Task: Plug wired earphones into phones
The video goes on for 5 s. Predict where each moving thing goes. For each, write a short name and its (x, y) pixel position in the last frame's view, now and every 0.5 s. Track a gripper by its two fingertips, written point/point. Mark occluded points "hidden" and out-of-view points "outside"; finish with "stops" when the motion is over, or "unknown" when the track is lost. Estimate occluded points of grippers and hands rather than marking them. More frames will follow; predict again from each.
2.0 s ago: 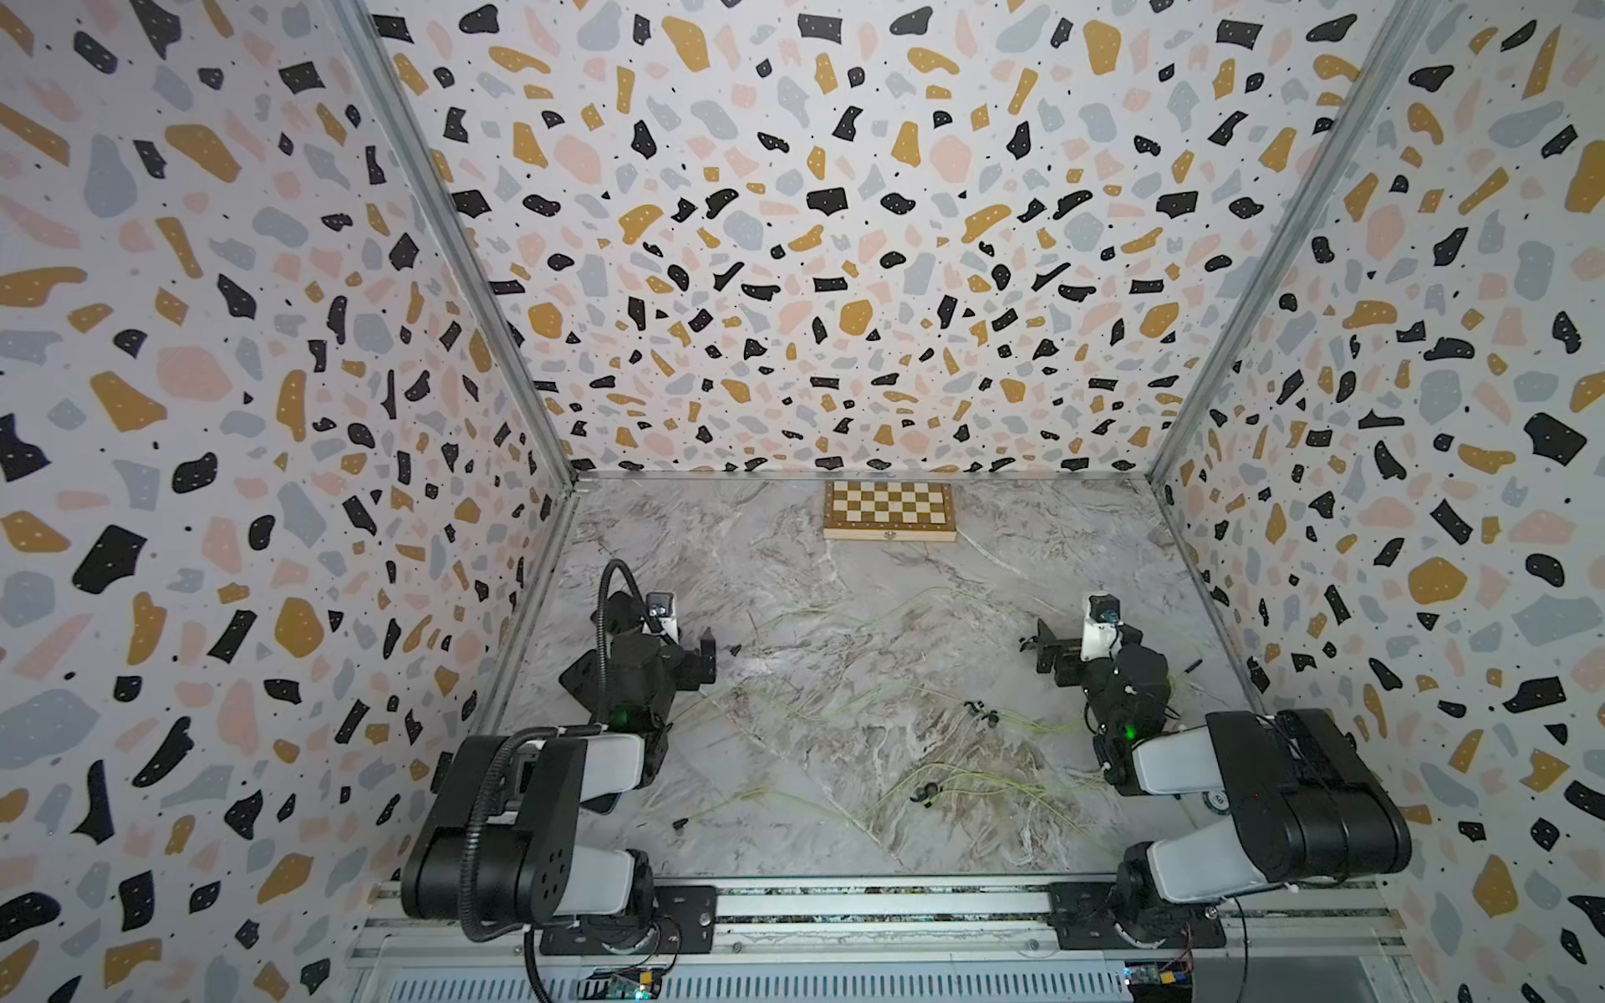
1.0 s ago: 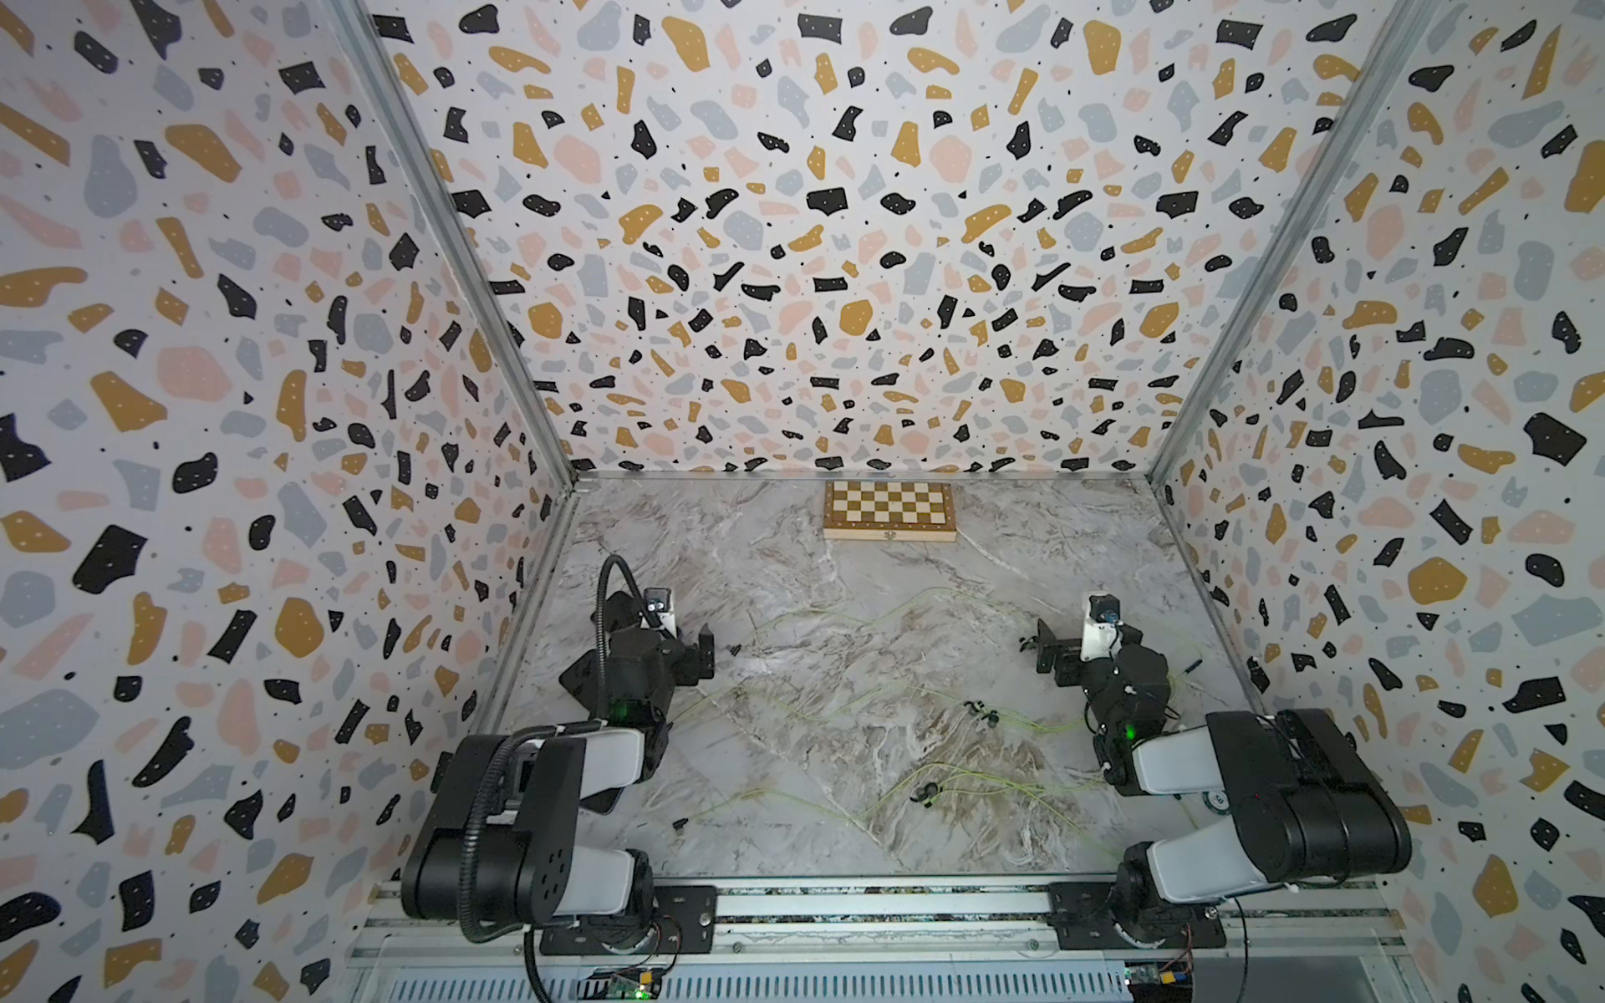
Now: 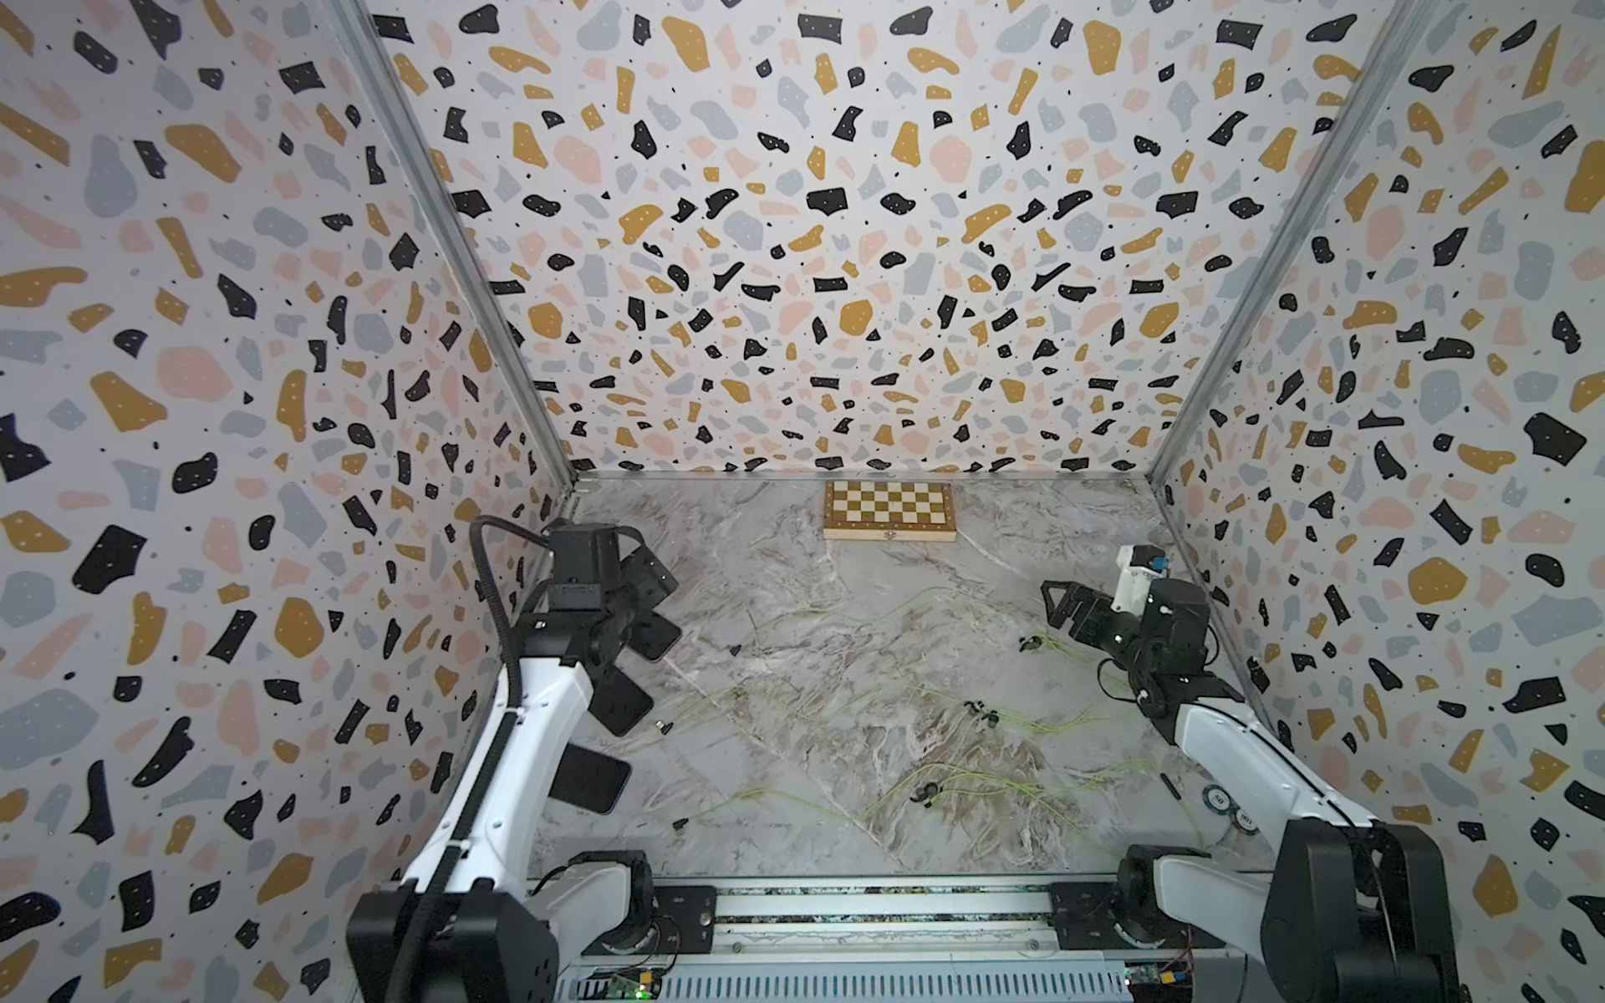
left gripper: (677, 584)/(647, 559) (719, 618)/(685, 639) (741, 628)/(710, 660) (745, 633)/(717, 662) (745, 638)/(719, 662) (742, 642)/(723, 660) (741, 641)/(731, 650) (752, 637)/(739, 648) (763, 649)/(743, 671) (754, 653)/(730, 680) (700, 667)/(670, 704)
right gripper: (1043, 584)/(1066, 619) (939, 607)/(961, 642) (926, 622)/(946, 657) (930, 631)/(950, 665) (932, 640)/(953, 673) (929, 648)/(949, 682) (904, 661)/(932, 701) (860, 664)/(890, 713) (821, 627)/(826, 684) (797, 625)/(794, 680) (781, 652)/(773, 697)

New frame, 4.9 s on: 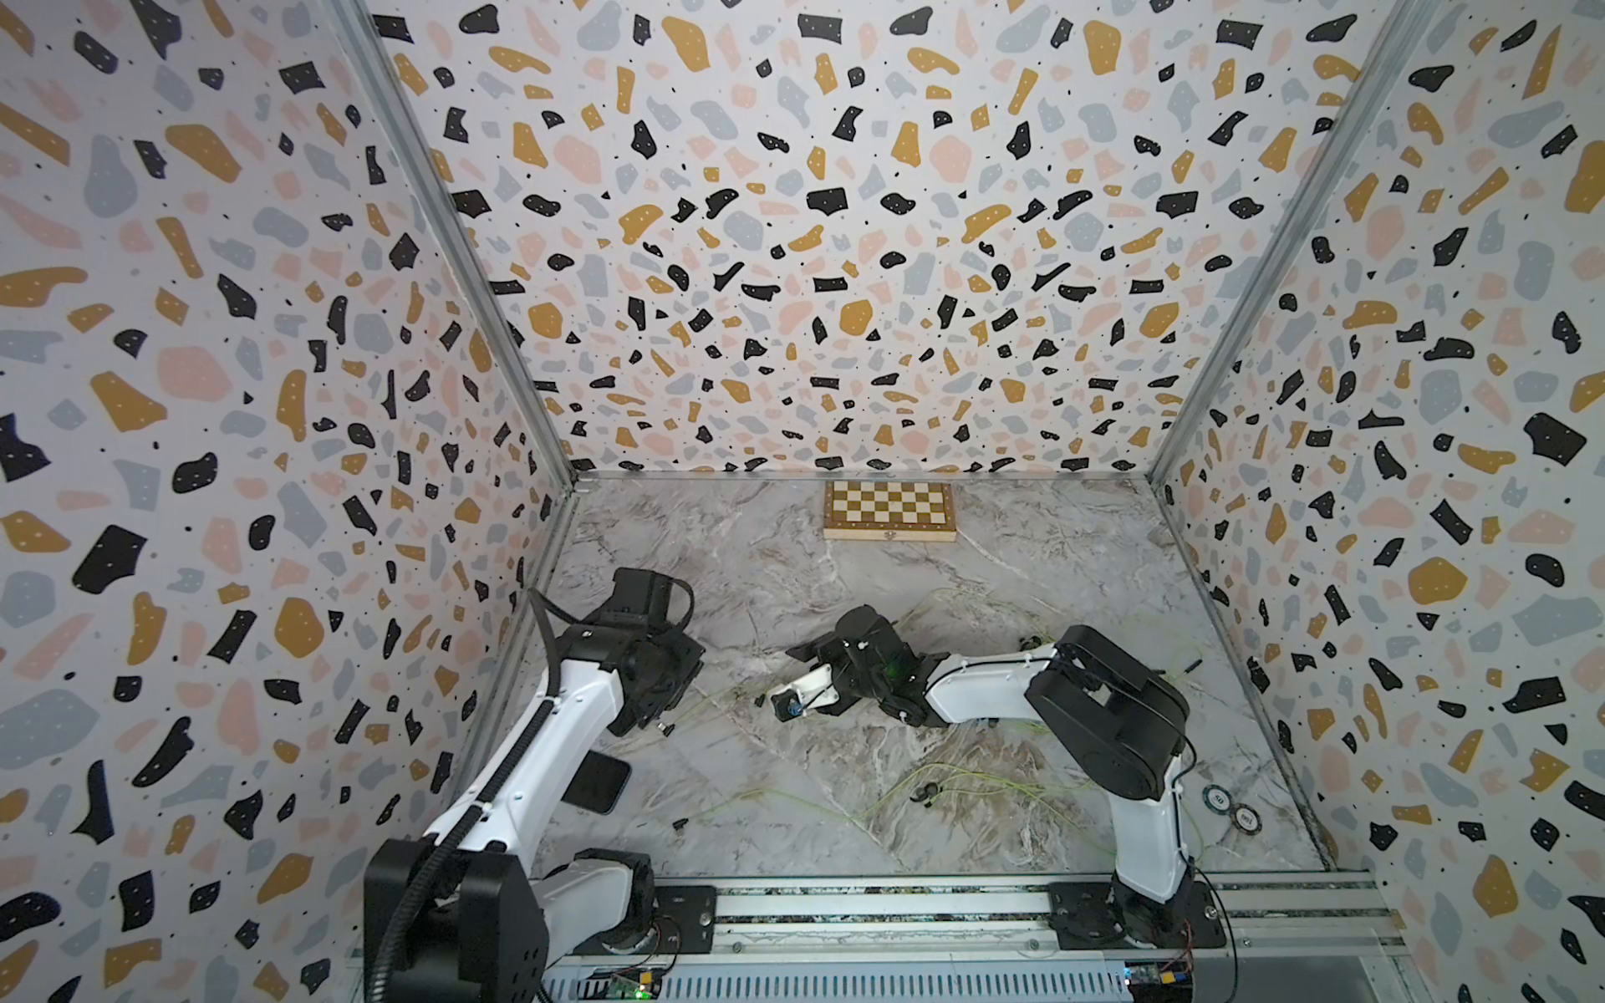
left gripper: (700, 667)/(670, 705) (700, 664)/(670, 700) (700, 659)/(667, 695) (706, 636)/(677, 657) (790, 643)/(764, 605) (828, 635)/(819, 665) (850, 638)/(843, 679) (857, 644)/(850, 673) stops
right gripper: (782, 652)/(775, 697) (770, 654)/(760, 697) (760, 682)/(755, 695) (778, 665)/(774, 675) (857, 619)/(856, 627) (878, 625)/(880, 632) (872, 643)/(875, 648) (870, 649)/(873, 654) (870, 652)/(873, 657) (870, 654)/(873, 659) (863, 638)/(867, 669)

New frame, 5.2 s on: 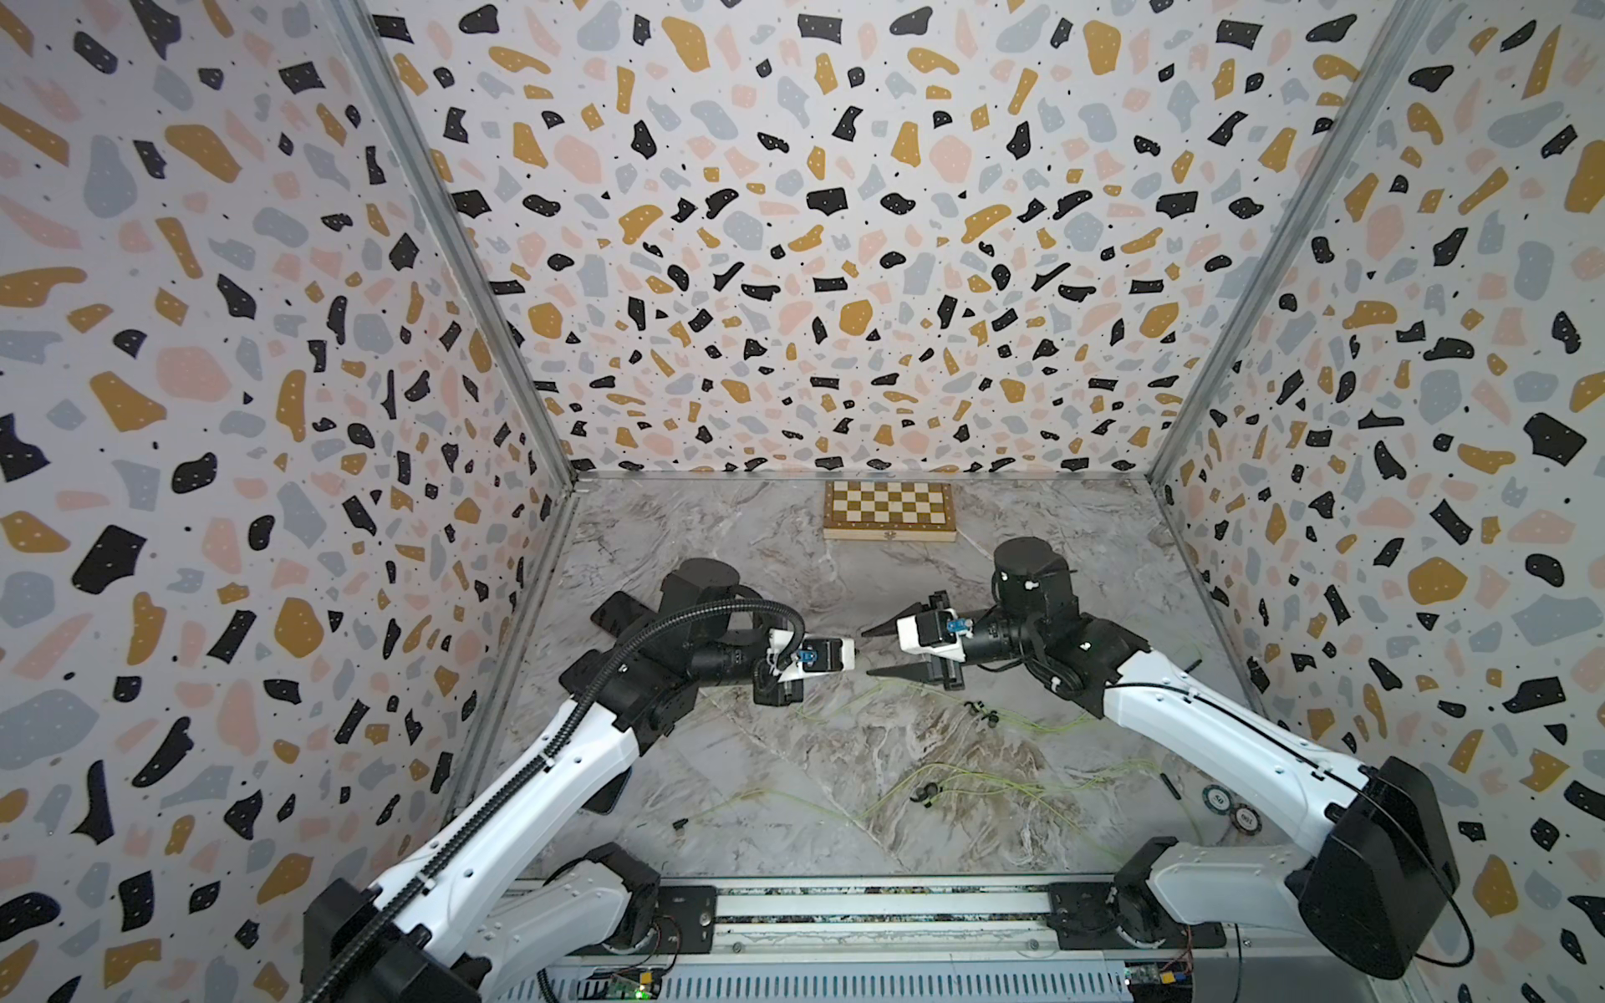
left gripper: (860, 652)/(858, 659) (858, 644)/(855, 652) (858, 644)/(855, 652) (858, 639)/(855, 657) (830, 637)/(812, 582) (680, 592)/(650, 569) (682, 587)/(642, 624) (681, 592)/(634, 633) (676, 600)/(629, 640) stops
right gripper: (860, 632)/(865, 672) (850, 634)/(853, 657) (848, 639)/(850, 654) (848, 644)/(850, 652) (865, 632)/(868, 639) (880, 584)/(883, 592) stops

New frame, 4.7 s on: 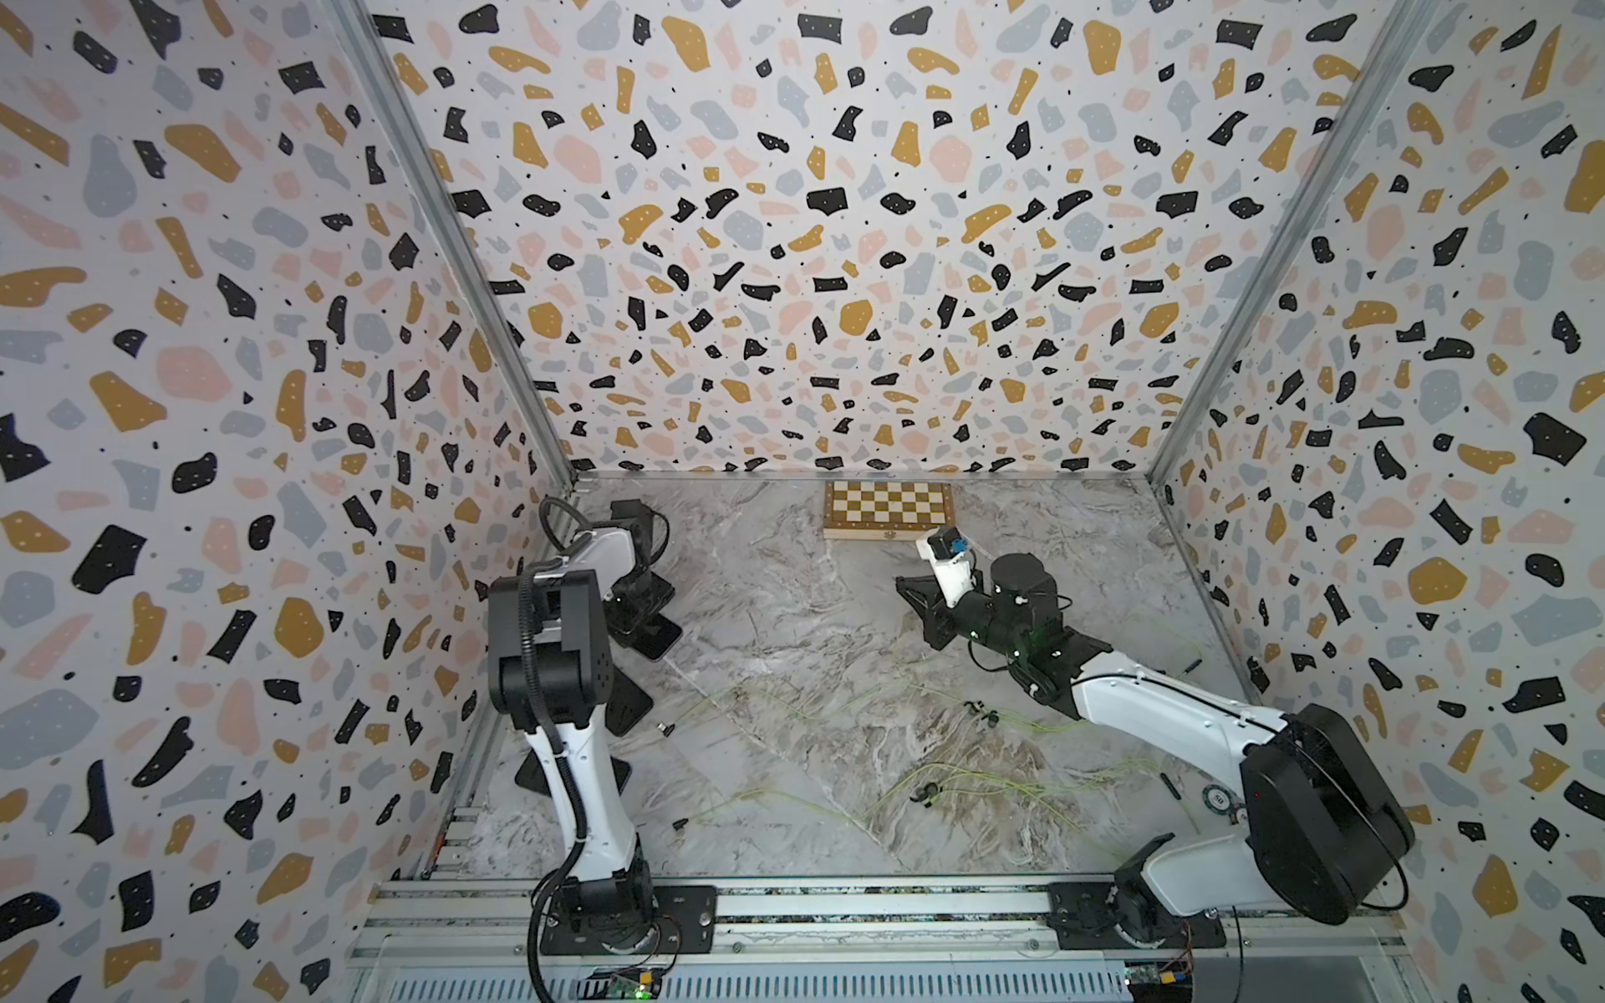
black smartphone: (647, 632) (655, 634) (673, 623) (690, 613) (700, 608) stops
yellow-green wired earphones: (918, 639) (915, 642) (899, 647) (883, 651) stops
left gripper: (662, 607)/(629, 639) (670, 609)/(637, 642) (679, 598)/(662, 641) (690, 587)/(685, 638) (702, 582)/(697, 633) stops
right gripper: (893, 577)/(895, 584) (885, 587)/(888, 594) (837, 602)/(838, 611) (791, 613)/(791, 622) (771, 608)/(771, 616) stops

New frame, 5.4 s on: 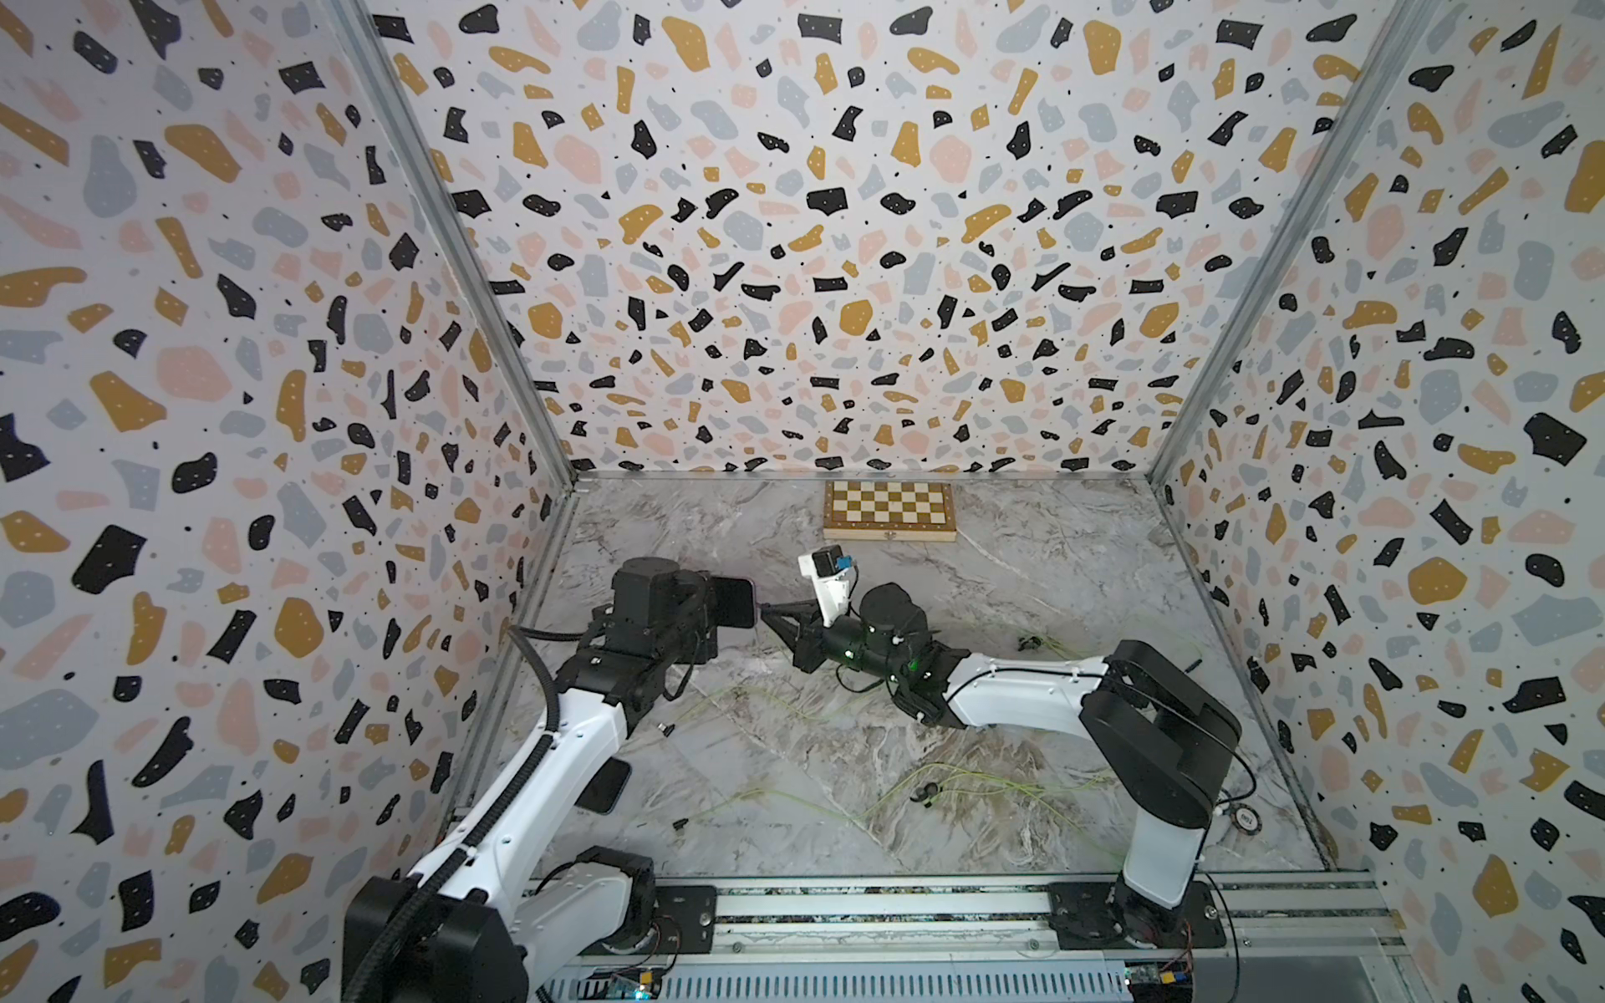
left gripper: (712, 577)/(707, 627) (712, 577)/(707, 627) (712, 577)/(707, 627) (713, 573)/(708, 623) (717, 568)/(712, 618) (722, 564)/(717, 613) (718, 565)/(712, 612) (718, 572)/(710, 619) (710, 586)/(699, 631) (710, 564)/(681, 617) (694, 671)/(656, 706)
right gripper: (760, 604)/(760, 612) (760, 604)/(760, 612) (758, 606)/(758, 614) (757, 605)/(757, 612) (759, 599)/(758, 609) (798, 573)/(808, 606) (859, 559)/(888, 612) (901, 603)/(929, 657) (889, 634)/(923, 680) (863, 660)/(904, 699) (814, 696)/(864, 729)

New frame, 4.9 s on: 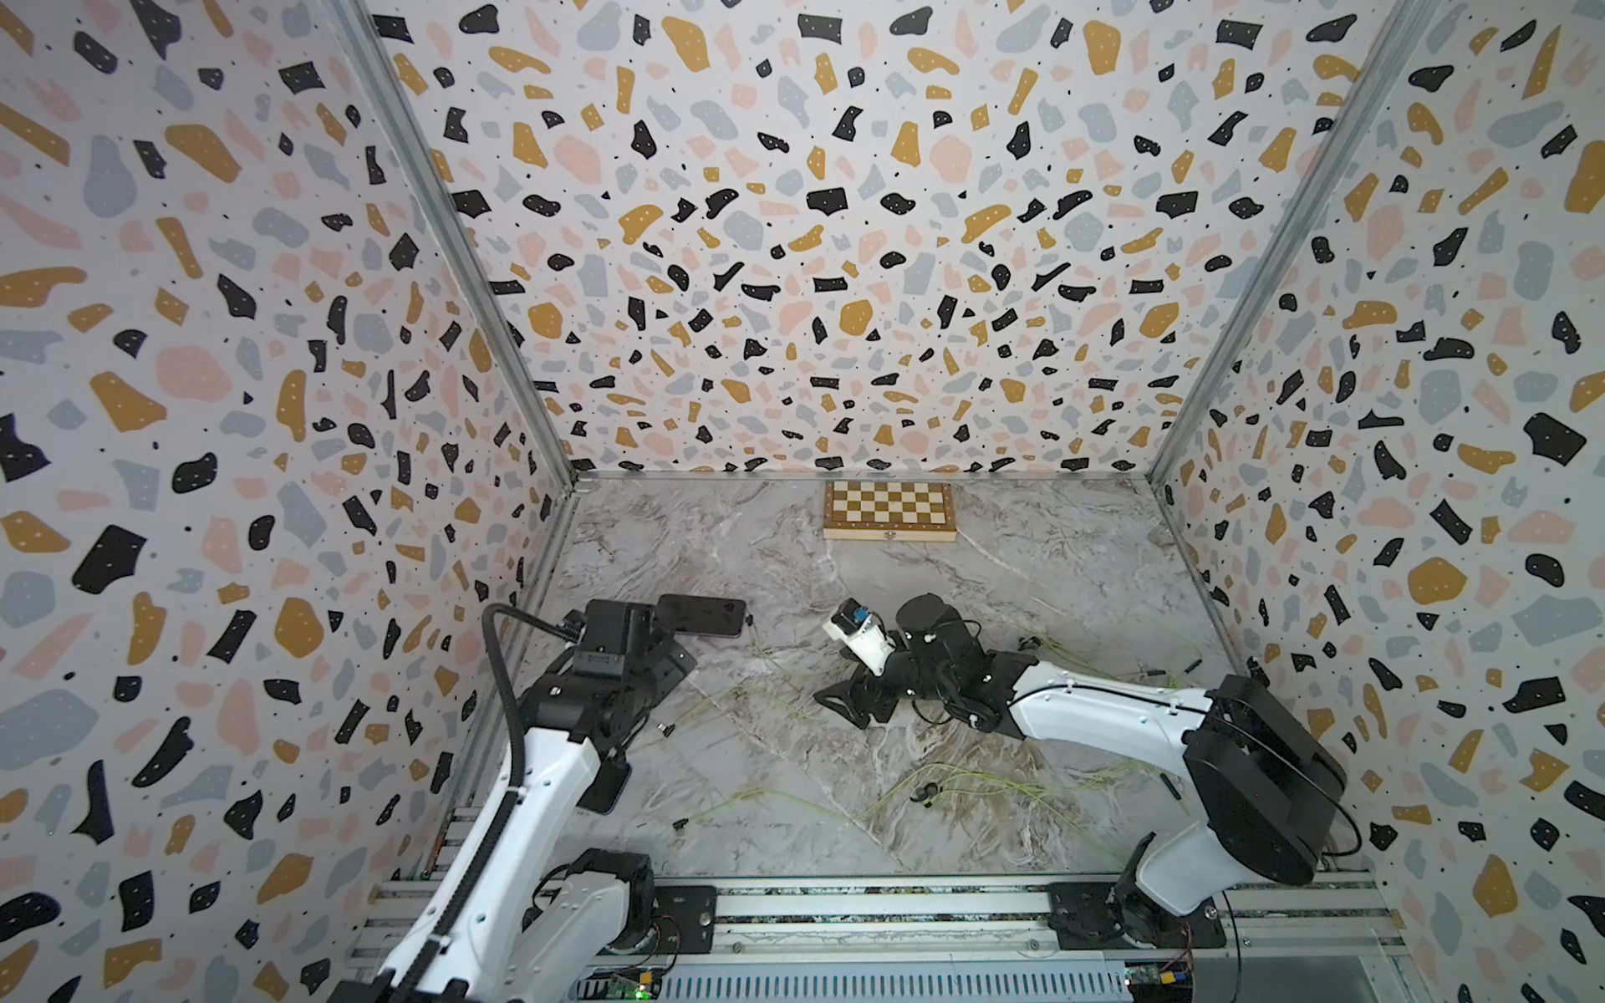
left gripper: (695, 662)/(657, 697) (690, 727)/(652, 759) (692, 721)/(659, 751) (684, 710)/(657, 742) (681, 713)/(660, 737) (681, 717)/(668, 730) (688, 714)/(679, 724) (697, 703)/(691, 713) (710, 679)/(705, 689) (724, 660)/(719, 670) (730, 662)/(725, 670)
right gripper: (812, 695)/(863, 727) (824, 707)/(874, 738) (838, 713)/(888, 747) (843, 717)/(893, 750) (843, 717)/(893, 750) (843, 717)/(893, 750) (840, 713)/(892, 746) (824, 707)/(879, 741) (775, 684)/(809, 718) (734, 660)/(740, 693) (732, 662)/(735, 687)

